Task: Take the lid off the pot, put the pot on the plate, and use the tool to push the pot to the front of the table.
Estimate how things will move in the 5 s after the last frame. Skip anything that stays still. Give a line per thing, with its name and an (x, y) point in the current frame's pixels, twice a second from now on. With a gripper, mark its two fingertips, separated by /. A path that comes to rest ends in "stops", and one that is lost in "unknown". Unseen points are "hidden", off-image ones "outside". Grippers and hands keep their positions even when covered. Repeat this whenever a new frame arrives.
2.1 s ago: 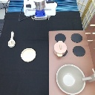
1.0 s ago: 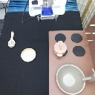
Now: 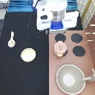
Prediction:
pink pot lid: (60, 48) (60, 48) (60, 48) (60, 48) (60, 48) (60, 48) (60, 47) (60, 47) (62, 41) (62, 33) (61, 31)
gripper: (49, 34)/(63, 32) (55, 40)/(68, 39) (55, 44)/(67, 43) (54, 46)/(65, 45) (53, 48)/(64, 47) (53, 49)/(64, 48) (57, 49)/(60, 48) (59, 48)/(60, 48) (62, 42)/(63, 42) (62, 32)/(63, 32) (60, 31)/(61, 31)

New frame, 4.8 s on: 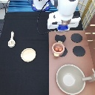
pink pot lid: (61, 30) (60, 33) (59, 35) (59, 36) (58, 37) stops
gripper: (61, 30)/(62, 30) (59, 33)/(60, 33) (59, 35)/(60, 35) (59, 35)/(60, 35) (57, 34)/(63, 33) (54, 32)/(65, 31) (52, 35)/(63, 34) (46, 41)/(57, 41) (45, 46)/(56, 47) (46, 49)/(56, 50) (46, 49)/(56, 50)

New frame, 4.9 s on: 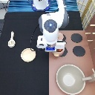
pink pot with cream handles: (58, 49) (58, 50) (57, 51) (56, 51) (53, 49) (45, 47) (37, 47) (27, 46) (27, 50) (27, 53) (28, 53)
gripper: (46, 49)/(56, 50) (48, 49)/(54, 49) (50, 49)/(52, 49) (51, 50)/(53, 50) (46, 47)/(48, 47) (39, 46)/(40, 46) (30, 45)/(32, 45) (20, 45)/(22, 45) (15, 49)/(17, 49) (20, 52)/(22, 52) (20, 53)/(22, 53)

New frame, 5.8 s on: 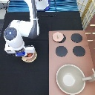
gripper: (22, 54)/(24, 54) (20, 52)/(25, 52) (13, 45)/(24, 45) (10, 40)/(22, 40) (6, 37)/(17, 37) outside/(11, 34) (1, 30)/(12, 30) (4, 29)/(14, 30) (7, 32)/(16, 32) (7, 33)/(16, 34) (8, 34)/(16, 35)

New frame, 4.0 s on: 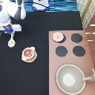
cream slotted spatula: (12, 40) (12, 40) (12, 40) (12, 40) (14, 40) (17, 40) (19, 33) (25, 31) (33, 34) (35, 33) (34, 36)
gripper: (7, 32)/(16, 32) (7, 33)/(16, 34) (8, 34)/(16, 35) (9, 35)/(16, 35) (13, 36)/(16, 36) (17, 36)/(19, 36) (18, 29)/(21, 29) (24, 28)/(27, 28) (32, 29)/(34, 29) (34, 28)/(36, 28) (33, 32)/(35, 32)

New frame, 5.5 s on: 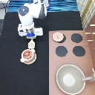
pink pot with cream handles: (28, 56) (26, 61) (25, 66) (24, 69) (24, 69) (24, 69) (25, 70) (28, 74) (31, 77) (32, 78) (32, 78)
cream round plate: (29, 57) (28, 62) (26, 68) (26, 70) (26, 70) (26, 70) (26, 71) (29, 75) (32, 78) stops
cream slotted spatula: (32, 41) (30, 46) (29, 51) (27, 52) (24, 50) (21, 51) (21, 56) (22, 62) (23, 64) (24, 62) (28, 57)
gripper: (31, 37)/(33, 37) (30, 43)/(32, 42) (29, 47)/(31, 47) (27, 46)/(29, 45) (24, 41)/(26, 41) (22, 44)/(24, 44) (21, 50)/(23, 50) (22, 56)/(24, 56) (24, 59)/(27, 59) (23, 54)/(25, 54) (27, 50)/(29, 50)

